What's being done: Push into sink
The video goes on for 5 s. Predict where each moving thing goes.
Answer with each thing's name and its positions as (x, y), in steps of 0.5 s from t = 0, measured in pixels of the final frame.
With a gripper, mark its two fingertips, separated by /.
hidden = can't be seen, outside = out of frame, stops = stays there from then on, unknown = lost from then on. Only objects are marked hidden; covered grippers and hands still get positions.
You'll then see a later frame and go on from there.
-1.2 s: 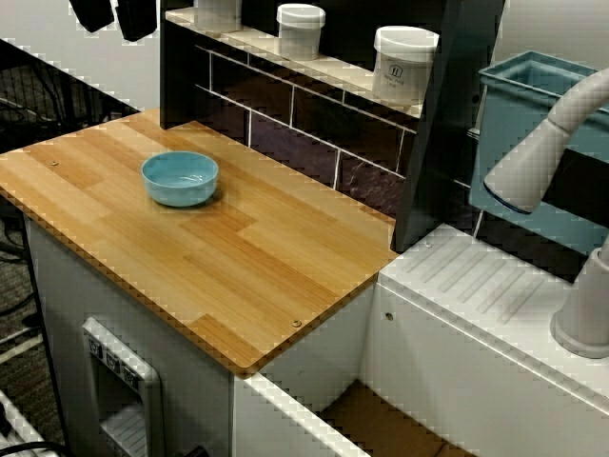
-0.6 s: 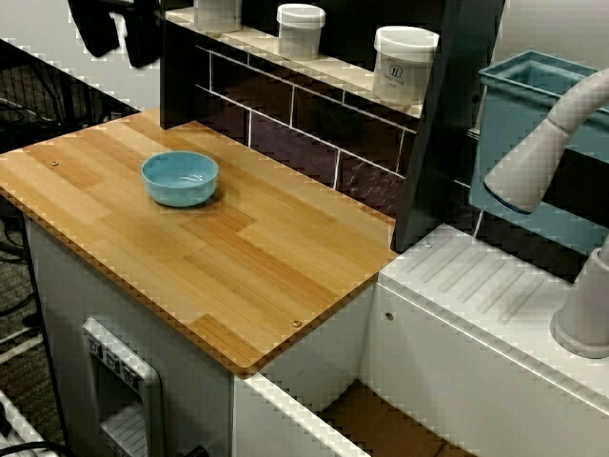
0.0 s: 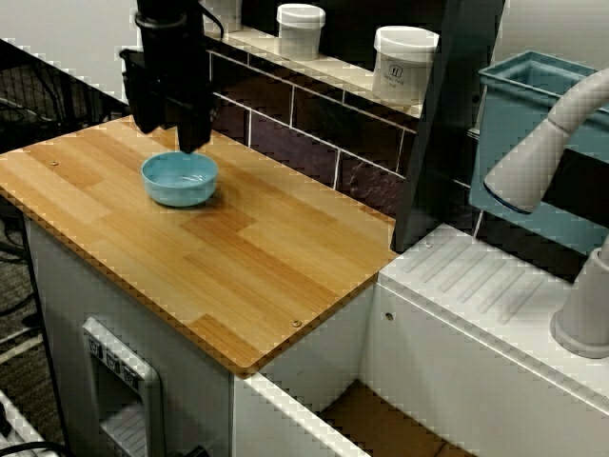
light blue bowl: (180, 178) (180, 178) (178, 178) (177, 178) (189, 191) (222, 225) (262, 257) (318, 319) (350, 371) (369, 406) (369, 407)
black robot gripper: (150, 129)/(189, 150) (172, 164)/(209, 186) (179, 177)/(216, 199) (186, 189)/(223, 213) (204, 209)/(243, 240) (237, 247)/(275, 286) (277, 283)/(318, 328) (321, 346)/(365, 392) (335, 373)/(378, 422) (341, 383)/(382, 434) (341, 383)/(382, 434)

